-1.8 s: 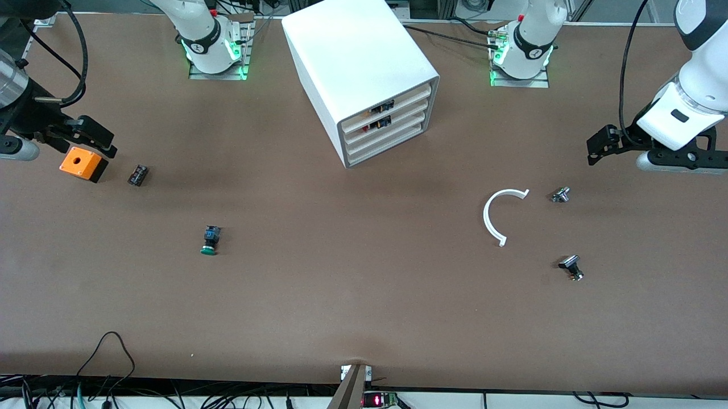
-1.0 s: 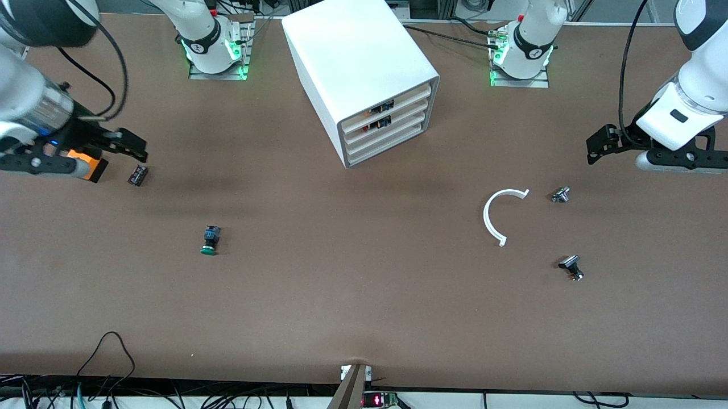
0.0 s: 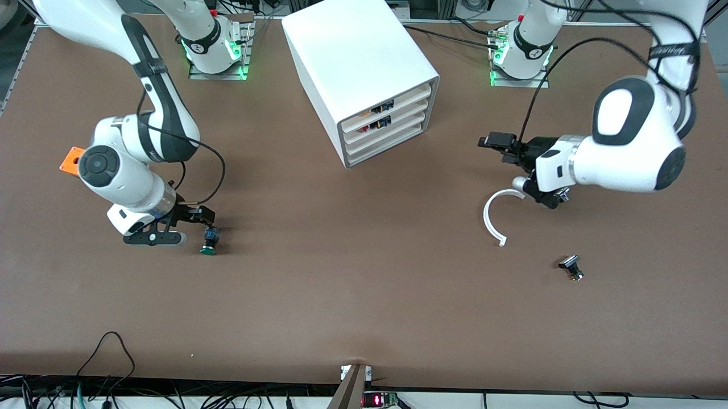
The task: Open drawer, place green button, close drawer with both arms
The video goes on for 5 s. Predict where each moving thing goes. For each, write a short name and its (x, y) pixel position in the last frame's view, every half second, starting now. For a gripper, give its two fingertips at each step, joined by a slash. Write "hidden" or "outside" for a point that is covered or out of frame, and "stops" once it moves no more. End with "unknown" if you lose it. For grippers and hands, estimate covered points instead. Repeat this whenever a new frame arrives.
green push button: (210, 240) (210, 240) (210, 240) (210, 240) (203, 242) (202, 241) (220, 233) (243, 224) (290, 212) (352, 197) (388, 185)
white drawer: (373, 119) (373, 119) (373, 119) (373, 119) (373, 119) (373, 119) (380, 128) (389, 139) (397, 150) (400, 155) (400, 156)
robot's left gripper: (479, 143)/(501, 158) (449, 147)/(460, 164) (431, 140)/(436, 156) (414, 139)/(416, 151) (406, 128)/(407, 138) (395, 125)/(396, 134) (392, 127)/(392, 129) (405, 146)/(405, 147) (416, 161)/(417, 163) (424, 171)/(426, 179) (448, 173)/(457, 186)
robot's right gripper: (175, 224)/(208, 224) (191, 230)/(221, 230) (201, 234)/(221, 234) (206, 236)/(216, 236) (200, 236)/(211, 237) (196, 228)/(208, 231) (220, 218)/(232, 222) (241, 212)/(253, 218) (294, 196)/(304, 205) (363, 186)/(371, 196) (400, 176)/(406, 185)

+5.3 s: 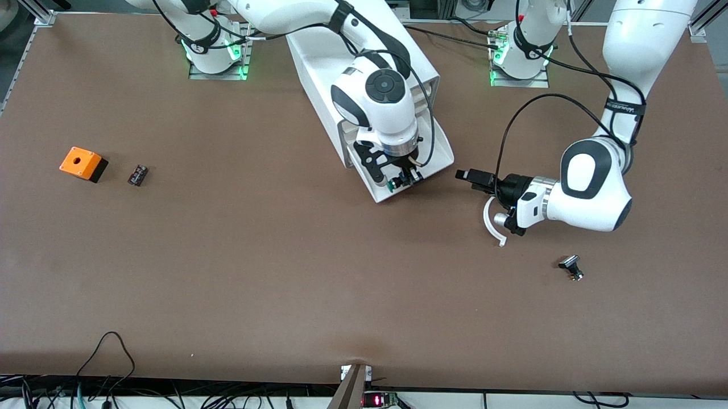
green push button: (400, 180) (405, 182) (400, 174) (400, 174) (400, 174) (400, 174) (398, 170) (393, 162) (384, 149) (378, 140) hidden
white drawer: (400, 156) (400, 156) (400, 156) (400, 156) (400, 156) (400, 156) (398, 152) (393, 144) (382, 131) (375, 121) (373, 119)
robot's left gripper: (456, 174)/(471, 184) (484, 177)/(512, 183) (505, 177)/(544, 181) (506, 196)/(547, 195) (463, 224)/(498, 214) (422, 217)/(450, 206) (409, 202)/(436, 192) (398, 182)/(425, 173) (387, 168)/(414, 160) (377, 155)/(405, 148) (374, 150)/(401, 143)
robot's right gripper: (406, 174)/(411, 183) (411, 177)/(416, 185) (399, 171)/(413, 195) (361, 186)/(381, 212) (281, 200)/(312, 218) (189, 211)/(226, 219) (131, 189)/(171, 192) (97, 162)/(140, 165) (75, 147)/(118, 152) stops

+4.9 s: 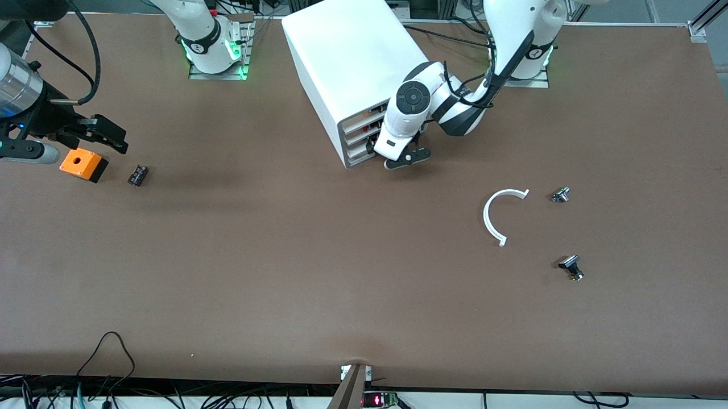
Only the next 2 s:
robot's left gripper: (375, 151)/(402, 143) (374, 147)/(401, 140) (398, 163)/(429, 157) (468, 181)/(507, 181) (556, 185)/(602, 192)

